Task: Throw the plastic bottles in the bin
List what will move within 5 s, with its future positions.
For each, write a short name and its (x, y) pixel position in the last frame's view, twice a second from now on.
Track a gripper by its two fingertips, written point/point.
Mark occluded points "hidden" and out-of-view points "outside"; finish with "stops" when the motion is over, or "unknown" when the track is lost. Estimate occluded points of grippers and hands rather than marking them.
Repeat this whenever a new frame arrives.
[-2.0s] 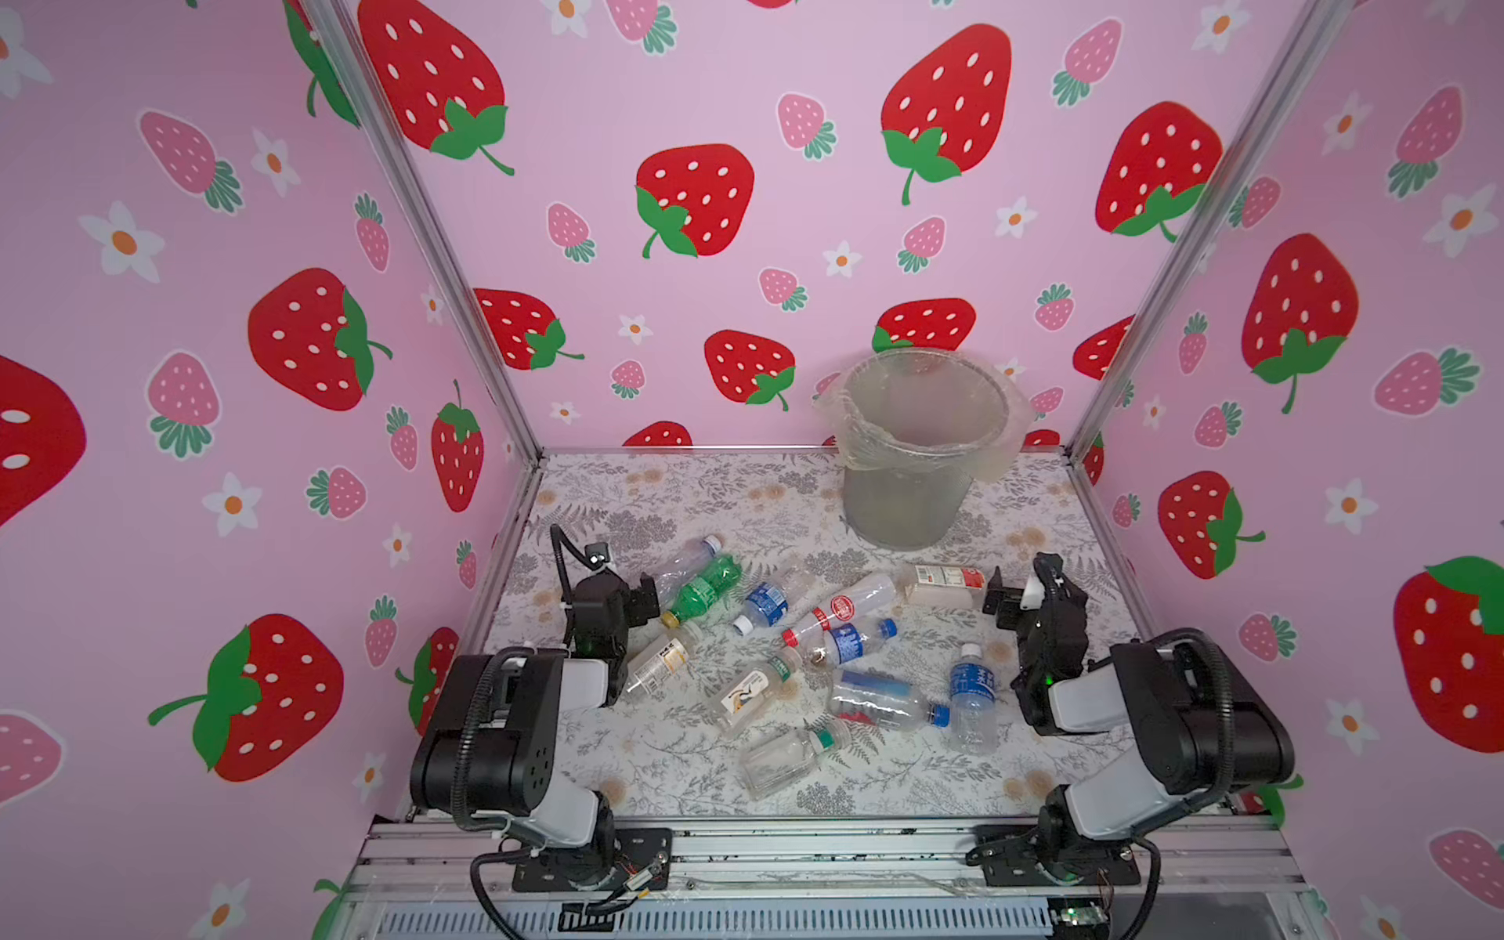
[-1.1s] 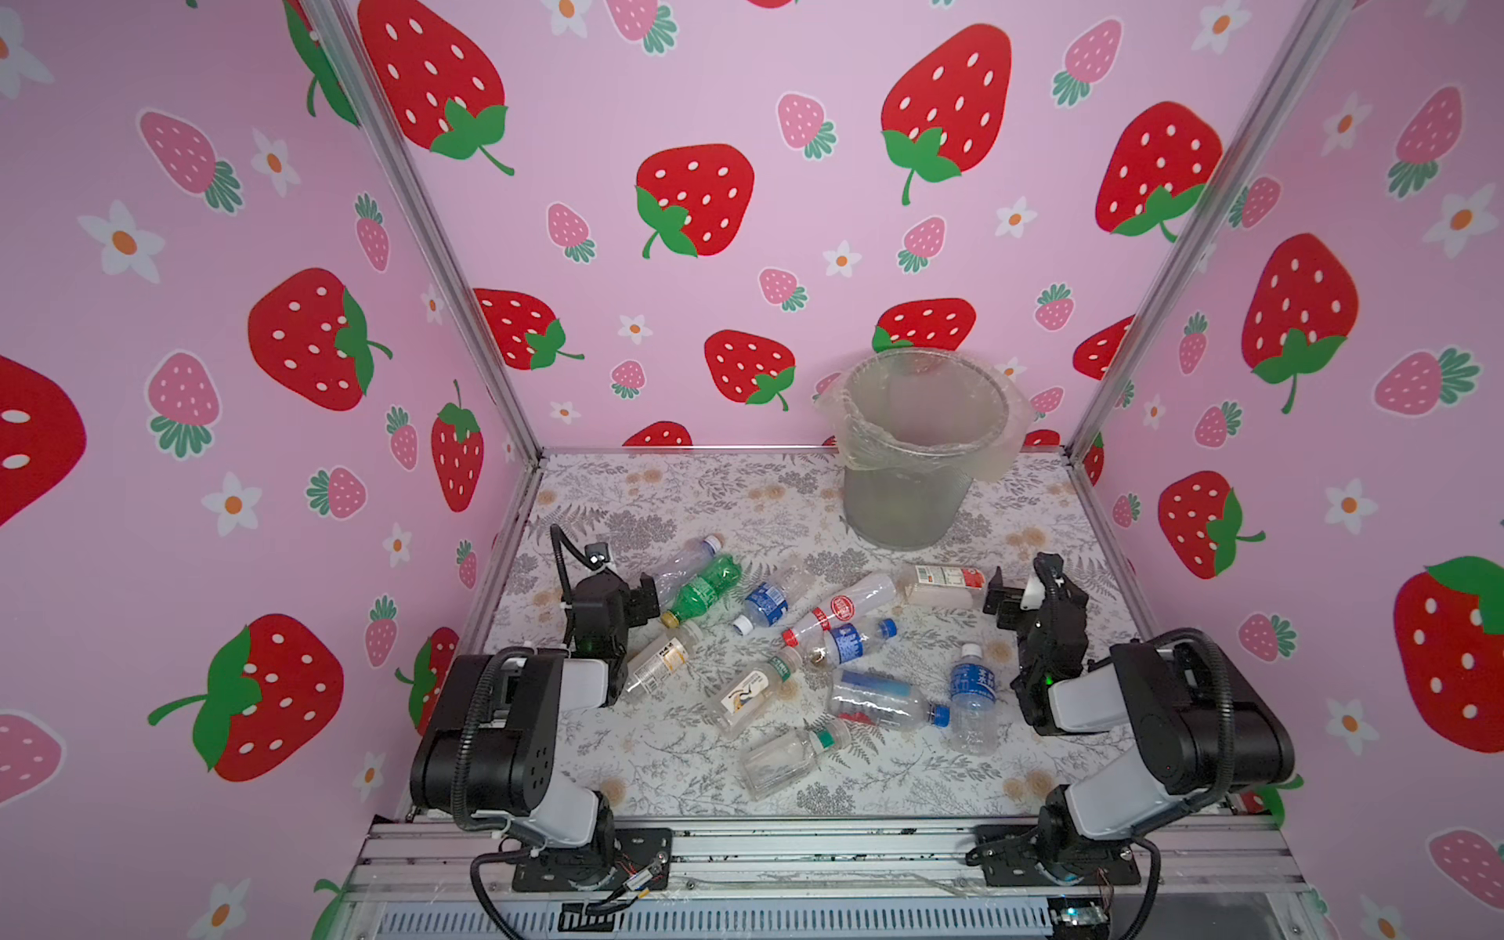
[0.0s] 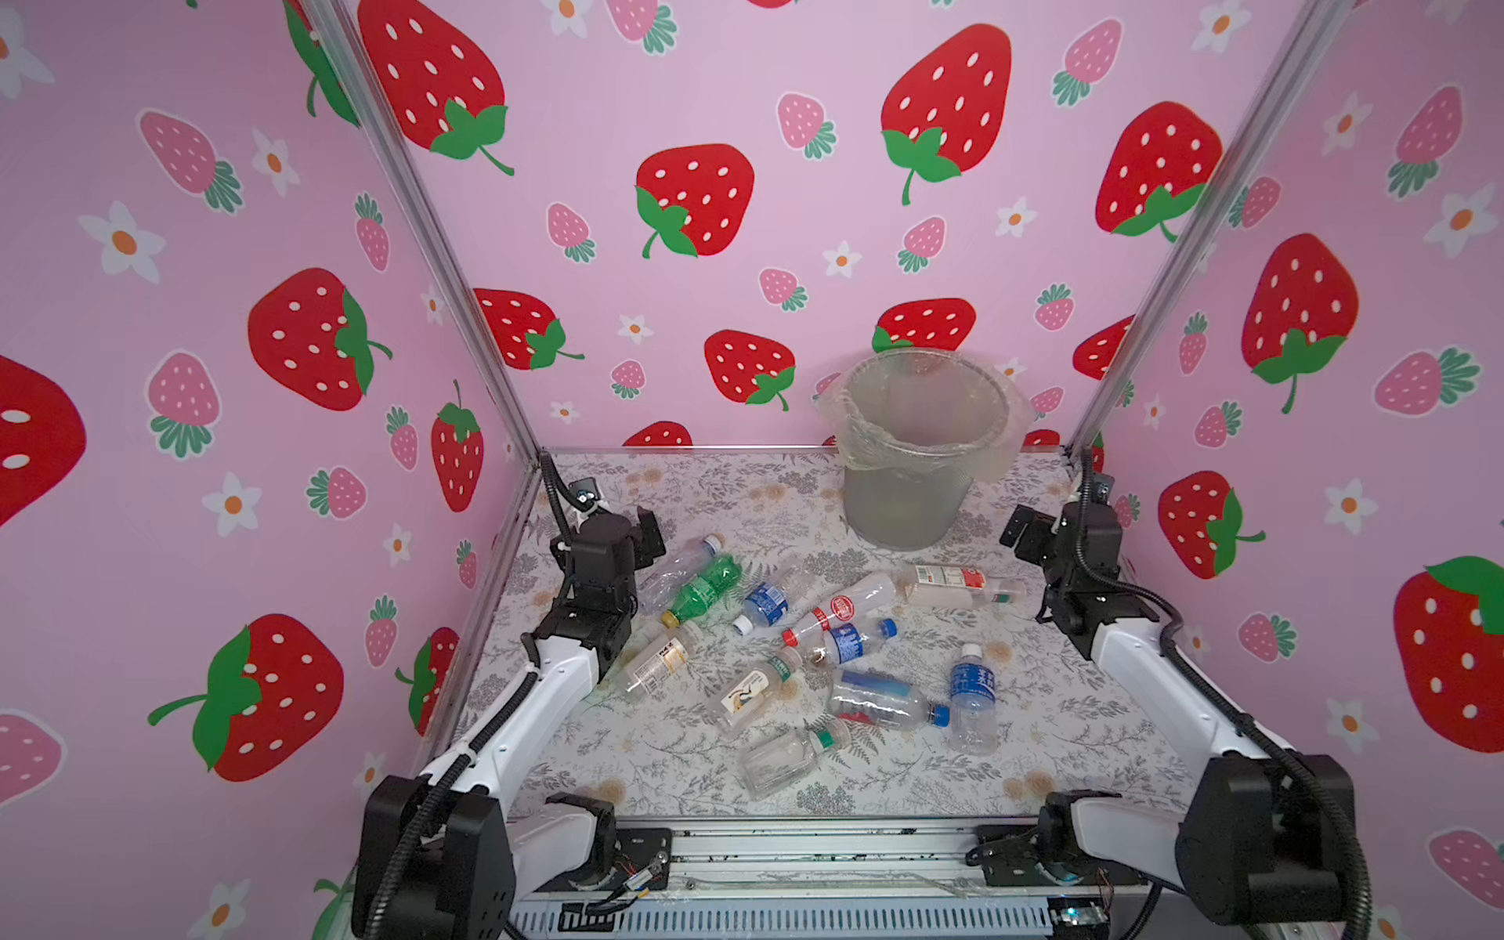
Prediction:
clear bottle with red-white label: (952, 585) (952, 585) (952, 585) (952, 585) (952, 585) (952, 585) (953, 587) (970, 583) (997, 583) (1018, 553) (1023, 484)
robot's left gripper: (576, 529)/(636, 510) (600, 556)/(657, 533) (618, 538)/(678, 524) (628, 544)/(689, 539) (631, 558)/(691, 555) (637, 562)/(697, 561) (635, 562)/(695, 562) (635, 560)/(695, 558) (643, 569)/(702, 562) stops
robot's right gripper: (1022, 503)/(1080, 526) (1011, 520)/(1061, 554) (1002, 550)/(1043, 595) (980, 554)/(1010, 605) (948, 560)/(971, 611) (945, 551)/(961, 603) (942, 567)/(950, 596) (955, 554)/(969, 581) (991, 561)/(1011, 583) (1005, 528)/(1030, 545) (993, 483)/(1017, 497)

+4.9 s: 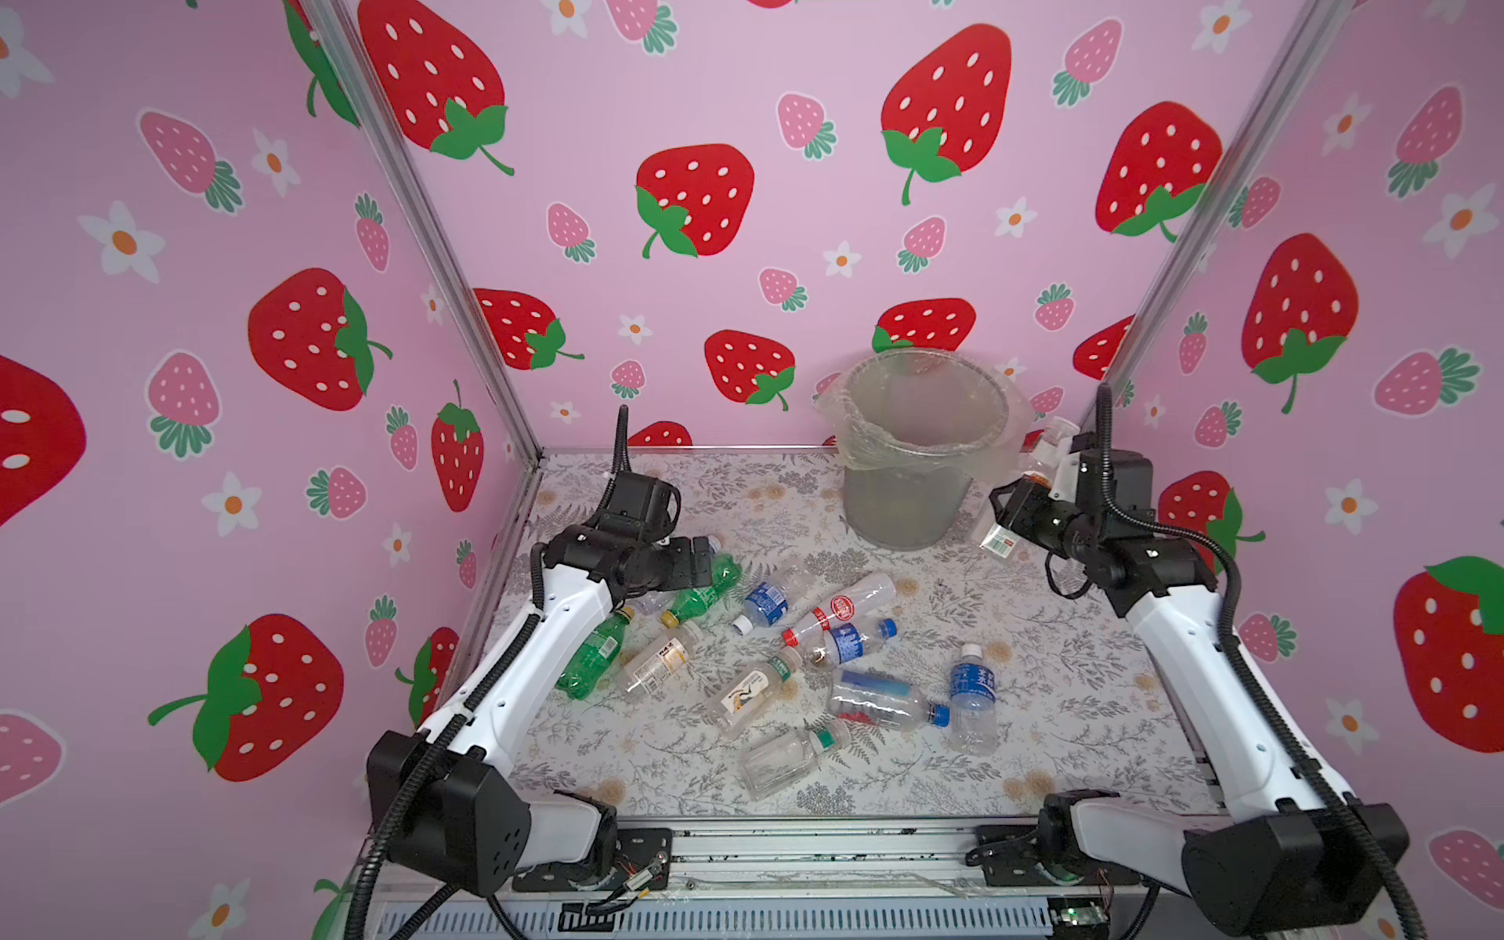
clear bottle with red-white label: (1022, 493) (1028, 425) (1025, 469) (1002, 434) (953, 453) (911, 495) stops
robot's left gripper: (649, 567)/(707, 560) (651, 564)/(709, 556) (647, 565)/(705, 557) (643, 564)/(701, 555) (637, 564)/(694, 552) (638, 564)/(695, 552) (642, 563)/(699, 552) (678, 569)/(737, 560) (727, 590)/(788, 583) (768, 618)/(830, 614) (820, 651)/(881, 649)
robot's right gripper: (994, 489)/(1018, 504) (994, 416)/(1018, 428) (992, 468)/(1015, 480) (970, 442)/(991, 456) (929, 335)/(969, 370) (964, 360)/(1012, 393) (956, 457)/(1006, 482) (969, 481)/(1017, 505) (975, 483)/(1019, 507) (975, 496)/(1017, 522) (975, 516)/(1019, 541)

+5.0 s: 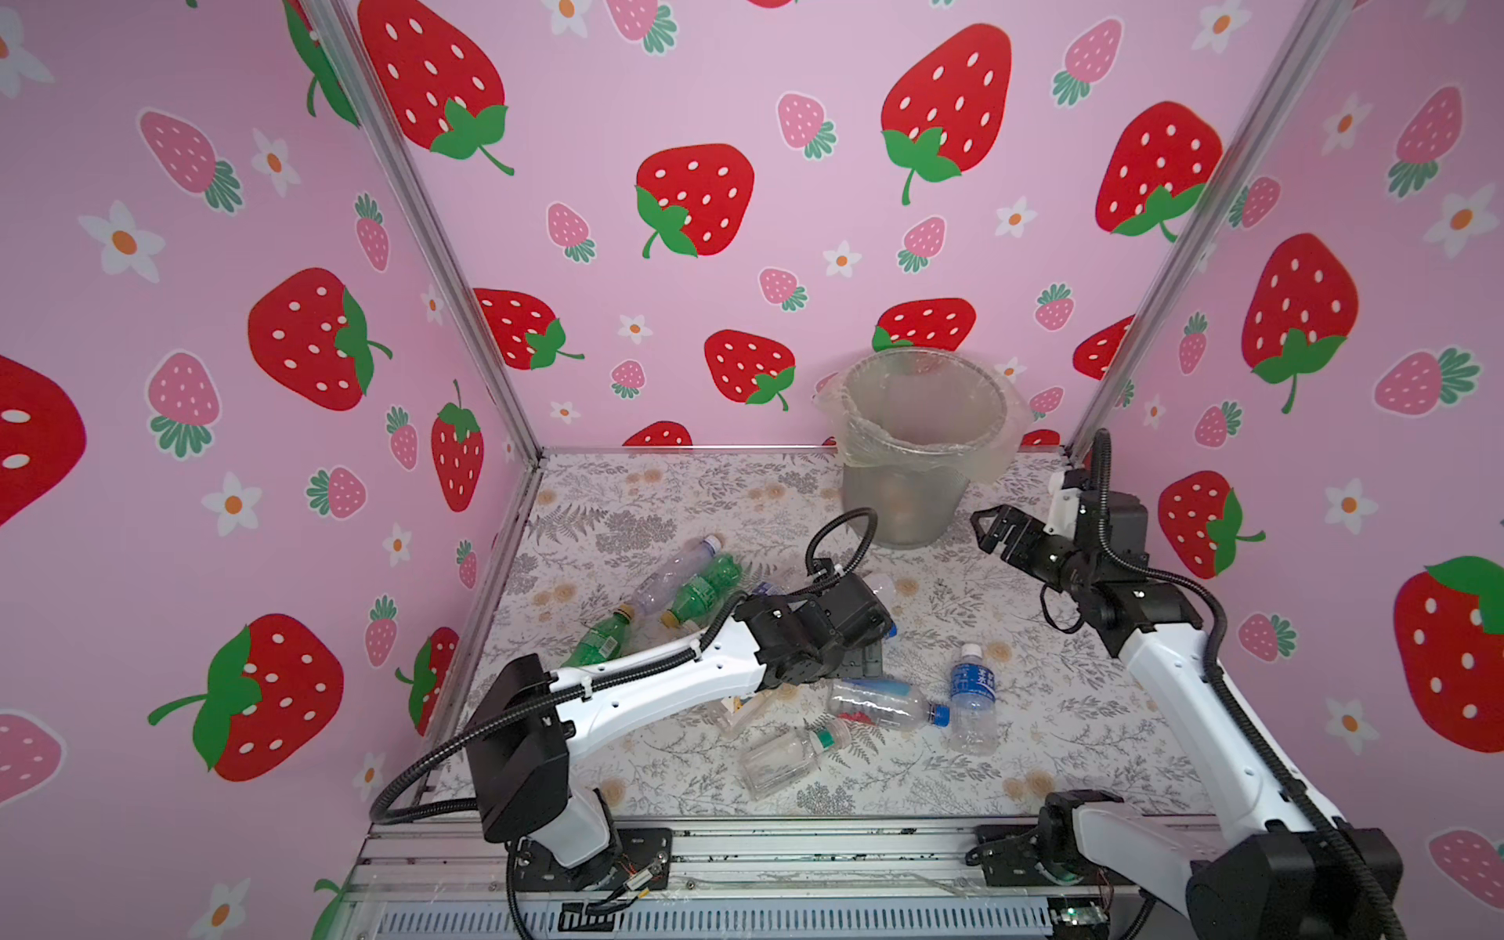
clear bottle with blue cap: (884, 700) (884, 700) (884, 700) (884, 700) (884, 700) (881, 695) (878, 691) (879, 676) (884, 655) (880, 613) (864, 556)
robot's left gripper: (816, 648)/(877, 646) (872, 659)/(932, 680) (876, 666)/(911, 721) (878, 671)/(903, 731) (884, 673)/(907, 732) (878, 669)/(898, 722) (877, 656)/(895, 696) (877, 655)/(893, 686) (882, 631)/(902, 662) (869, 595)/(895, 620) (848, 545)/(881, 562)
robot's right gripper: (975, 514)/(1019, 539) (977, 525)/(1022, 549) (977, 530)/(1023, 553) (977, 533)/(1023, 556) (980, 537)/(1026, 561) stops

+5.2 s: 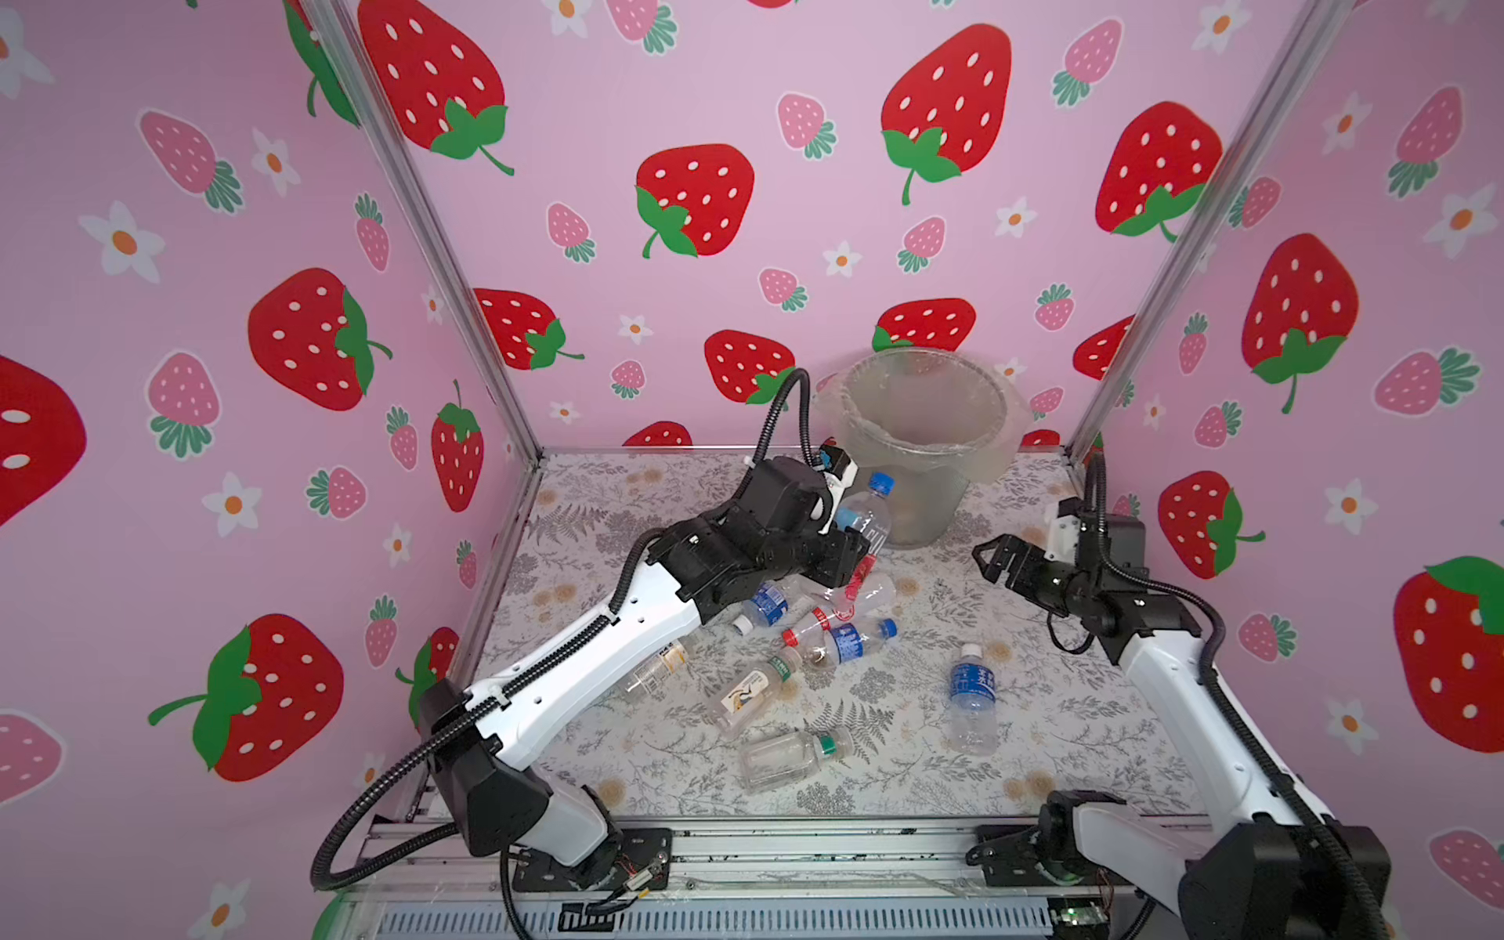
clear bottle with blue cap: (855, 536) (811, 501) (854, 439) (915, 422) (900, 472) stops
robot's left gripper: (836, 529)/(870, 543) (787, 501)/(821, 510) (828, 446)/(864, 453) (853, 349)/(907, 351) (834, 296)/(898, 304) (788, 405)/(850, 416) (733, 446)/(794, 451) (709, 496)/(766, 495) (700, 557)/(751, 550) (711, 585)/(760, 575) (712, 589)/(761, 579)
robot's right gripper: (976, 547)/(1020, 572) (974, 548)/(1017, 574) (974, 546)/(1017, 573) (977, 546)/(1021, 572) (983, 541)/(1028, 567) (984, 544)/(1029, 571) (983, 557)/(1030, 586) (988, 580)/(1038, 609) (951, 615)/(1004, 639) (945, 648)/(998, 675) (944, 663)/(992, 688)

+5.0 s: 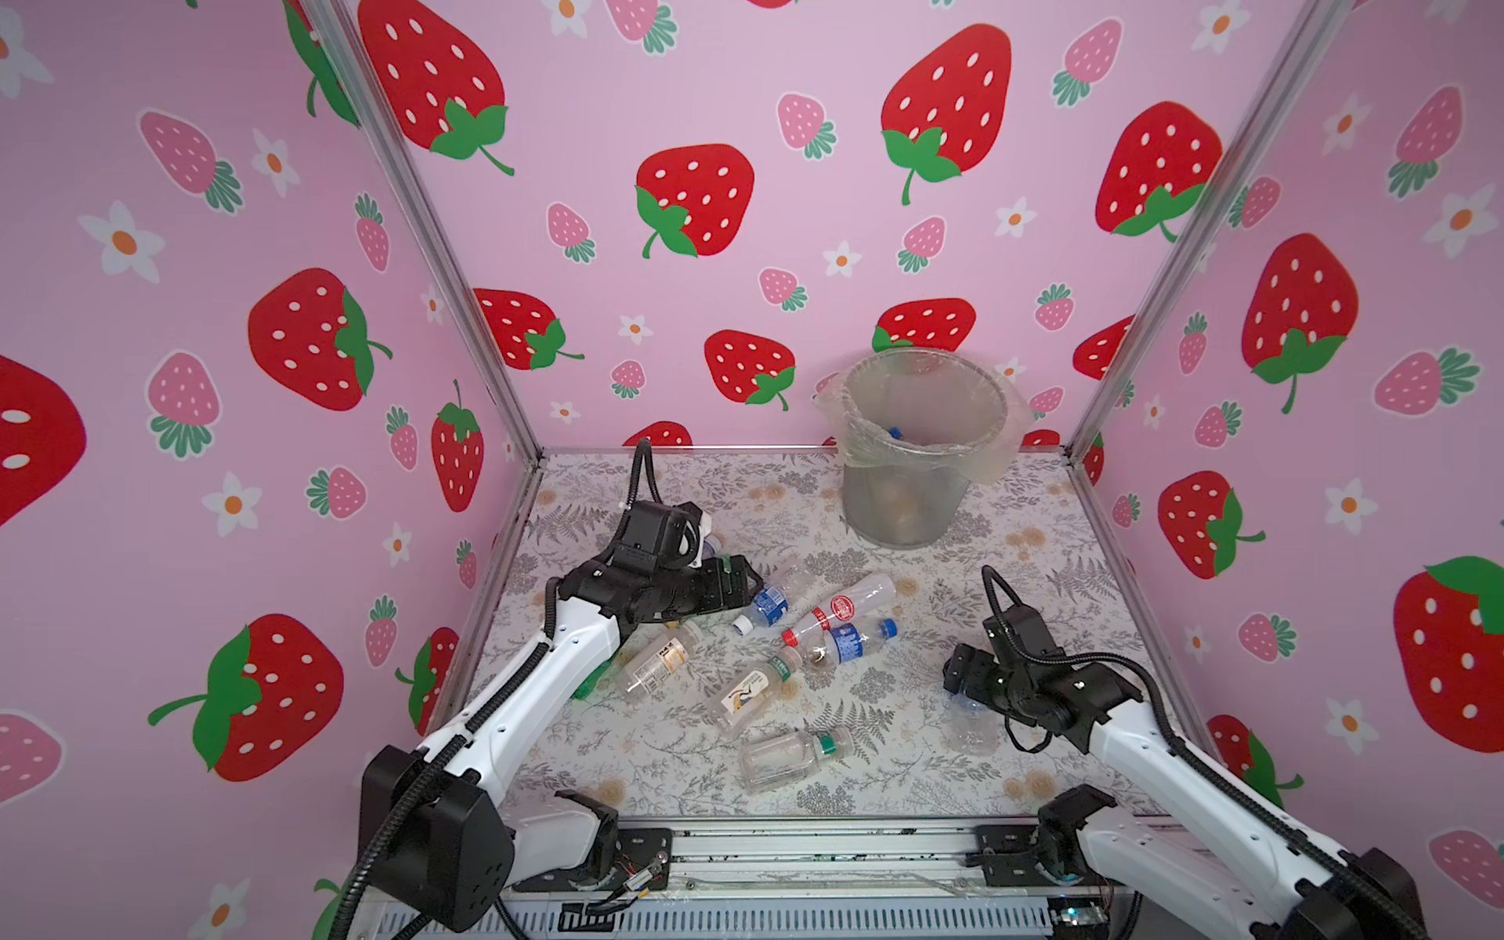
blue-label bottle with white cap: (973, 698) (971, 698) (963, 695) (958, 672) (952, 628) (944, 566) (936, 496) (928, 425) (948, 423) (972, 447) (943, 375)
robot's left gripper: (712, 589)/(761, 579) (711, 588)/(759, 578) (711, 588)/(759, 578) (707, 586)/(755, 576) (694, 582)/(743, 571) (687, 583)/(737, 572) stops
robot's right gripper: (943, 665)/(991, 690) (942, 680)/(986, 704) (942, 682)/(972, 698) (940, 667)/(968, 681) (933, 616)/(961, 630) (920, 555)/(949, 566) (905, 500)/(934, 511) (912, 413)/(939, 426) (931, 419)/(958, 432) (956, 449)/(982, 464) (929, 312)/(970, 341)

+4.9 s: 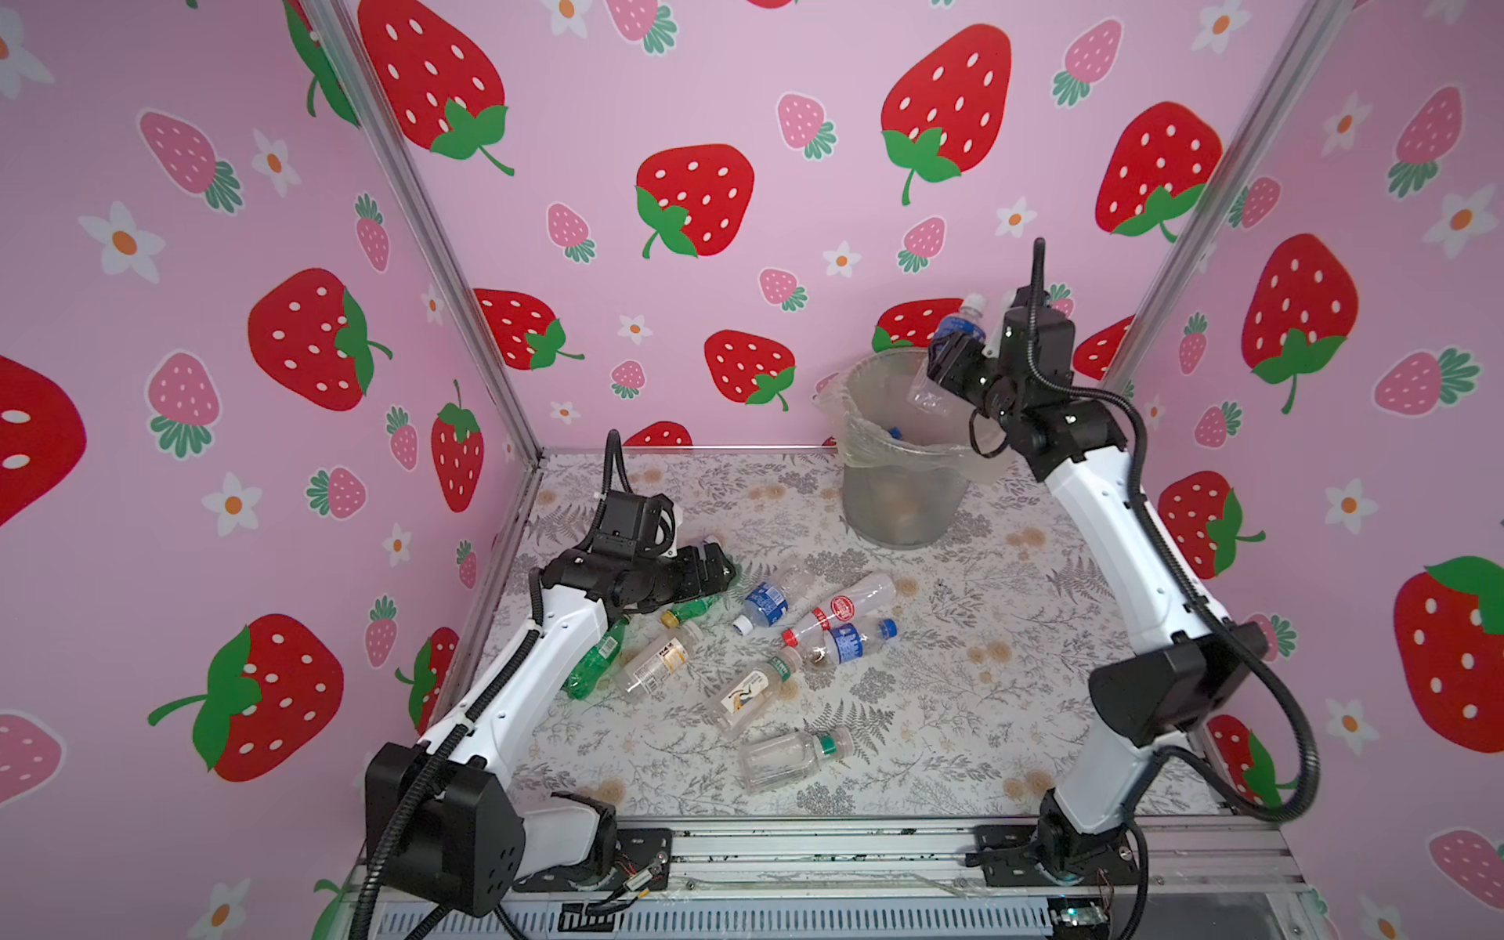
blue-label bottle with white cap: (949, 355) (918, 456) (905, 496) stops
robot's left gripper: (683, 581)/(732, 567) (675, 579)/(724, 563) (670, 576)/(720, 560) (666, 574)/(716, 556) (696, 595)/(751, 589) (736, 624)/(793, 641) (764, 666)/(818, 692) (786, 690)/(837, 724) (782, 717)/(829, 758) (778, 738)/(818, 777) (785, 743)/(809, 767)
robot's right gripper: (935, 337)/(964, 357) (928, 350)/(974, 382) (948, 404)/(995, 432) (936, 453)/(981, 475) (920, 487)/(961, 509) (920, 516)/(965, 537) (923, 537)/(969, 557) (927, 553)/(975, 573) stops

